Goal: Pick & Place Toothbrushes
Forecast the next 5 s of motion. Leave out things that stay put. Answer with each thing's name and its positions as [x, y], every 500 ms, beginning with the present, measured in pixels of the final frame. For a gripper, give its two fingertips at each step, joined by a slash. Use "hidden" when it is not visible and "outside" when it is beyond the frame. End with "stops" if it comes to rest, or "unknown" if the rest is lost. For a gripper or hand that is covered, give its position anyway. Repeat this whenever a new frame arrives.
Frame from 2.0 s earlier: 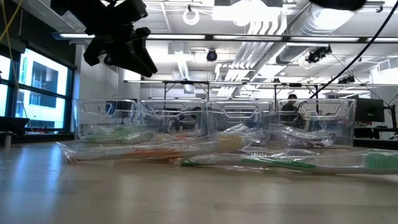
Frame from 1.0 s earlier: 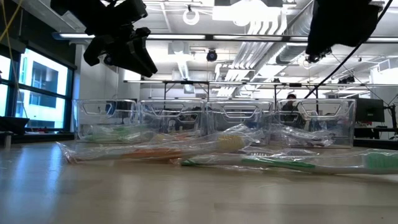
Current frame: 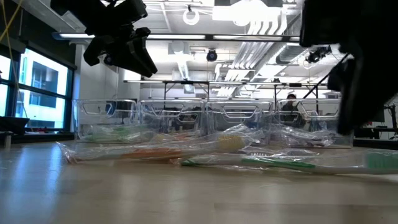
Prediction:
green wrapped toothbrush: [292, 163] [289, 161] [286, 159] [283, 153] [285, 134] [286, 115] [285, 86] [265, 32] [227, 26] [223, 7] [218, 3]
orange wrapped toothbrush: [155, 151] [154, 146] [153, 141] [152, 135] [150, 125] [147, 115] [140, 115] [120, 146] stops
robot's left gripper: [156, 72]/[151, 75] [156, 72]/[151, 75] [156, 72]/[151, 75] [156, 72]/[151, 75] [156, 72]/[151, 75] [156, 72]/[151, 76] [155, 72]/[151, 76] [155, 72]/[151, 76] [169, 53]/[168, 56] [178, 42]/[175, 39] [195, 4]/[192, 0]
robot's right gripper: [348, 123]/[340, 131] outside/[377, 183] [381, 183]/[367, 181] [376, 182]/[373, 181] outside outside [388, 92]/[387, 92] [315, 43]/[315, 44] [266, 51]/[266, 51] [248, 26]/[248, 27] [237, 24]/[237, 24]

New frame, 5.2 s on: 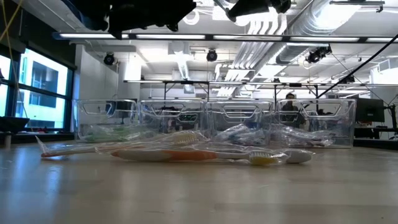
green wrapped toothbrush: [216, 2] [210, 4] [210, 4] [210, 4] [210, 6] [210, 6] [207, 7] [196, 12] [151, 61] [124, 85] [115, 97]
robot's left gripper: [195, 3]/outside outside [198, 6]/[196, 3] [202, 1]/outside outside outside outside outside [155, 49]/[155, 49] [130, 78]/[130, 78] [125, 91]/[126, 91]
robot's right gripper: [232, 15]/[232, 15] [234, 23]/[234, 23] [234, 23]/[234, 23] [234, 24]/[234, 24] [233, 26]/[233, 27] [233, 27]/[233, 27] [232, 26]/[234, 27] [242, 3]/[248, 6] outside [259, 14]/[266, 17] [260, 16]/[266, 18]

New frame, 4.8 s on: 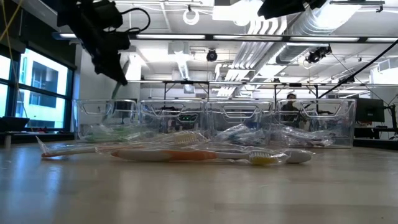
green wrapped toothbrush: [115, 91] [115, 105] [116, 119] [116, 133] stops
robot's left gripper: [125, 84]/[125, 84] [133, 98]/[133, 97] [133, 97]/[134, 97] [152, 82]/[153, 81] [156, 79]/[155, 78] [150, 51]/[148, 51] [141, 38]/[139, 39] [126, 35]/[126, 35] [129, 52]/[128, 52] [144, 97]/[125, 103] [149, 112]/[131, 111]
robot's right gripper: [259, 15]/[266, 17] [260, 17]/[267, 19] [260, 17]/[267, 19] [259, 17]/[264, 21] [259, 17]/[263, 22] [258, 16]/[263, 22] [258, 16]/[263, 22] [257, 17]/[262, 23] [253, 25]/[259, 31] [254, 28]/[259, 33] [257, 32]/[262, 36]

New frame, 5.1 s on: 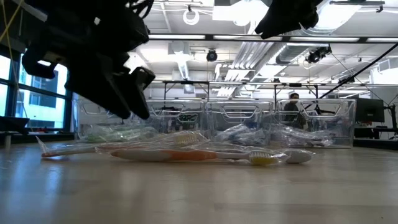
orange wrapped toothbrush: [121, 147] [121, 149] [122, 147] [123, 143] [135, 120] [156, 84] [176, 48] [179, 78] [180, 98] [178, 110] [177, 130]
orange wrapped toothbrush: [195, 156] [194, 155] [192, 157] [189, 160] stops
robot's left gripper: [146, 116]/[129, 115] [138, 144]/[120, 144] [132, 160]/[113, 161] [126, 161]/[123, 161] [147, 83]/[146, 83] [165, 20]/[165, 20] [178, 46]/[178, 46] [184, 79]/[184, 79] [182, 98]/[183, 98] [181, 108]/[181, 108] [180, 107]/[183, 108]

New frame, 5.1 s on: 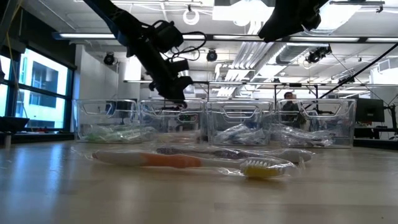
robot's left gripper: [181, 106]/[184, 107] [184, 103]/[187, 105] [185, 102]/[187, 105] [187, 99]/[189, 102] [200, 65]/[201, 68] [191, 38]/[190, 42] [167, 28]/[156, 32] [167, 25]/[156, 28] [164, 32]/[152, 33] [147, 44]/[128, 46] [143, 89]/[121, 90]

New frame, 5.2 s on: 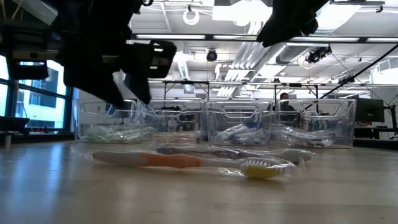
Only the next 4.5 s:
orange wrapped toothbrush: [189, 162] [189, 162] [193, 163] [197, 167] [197, 171] [208, 169] [211, 133] [200, 63] [188, 53] [177, 88]
robot's left gripper: [147, 98]/[123, 100] [145, 137]/[118, 138] [129, 157]/[102, 158] [135, 168]/[110, 170] [132, 169]/[128, 169] [138, 166]/[133, 167] [167, 144]/[165, 145] [179, 58]/[178, 57] [174, 47]/[174, 47] [166, 90]/[167, 90]
robot's right gripper: [259, 41]/[264, 45] [259, 42]/[265, 46] [259, 42]/[265, 46] [260, 42]/[265, 46] [260, 42]/[265, 46] [260, 42]/[265, 46] [261, 42]/[265, 48] [268, 50]/[271, 53] [264, 47]/[268, 50] [264, 47]/[269, 50]

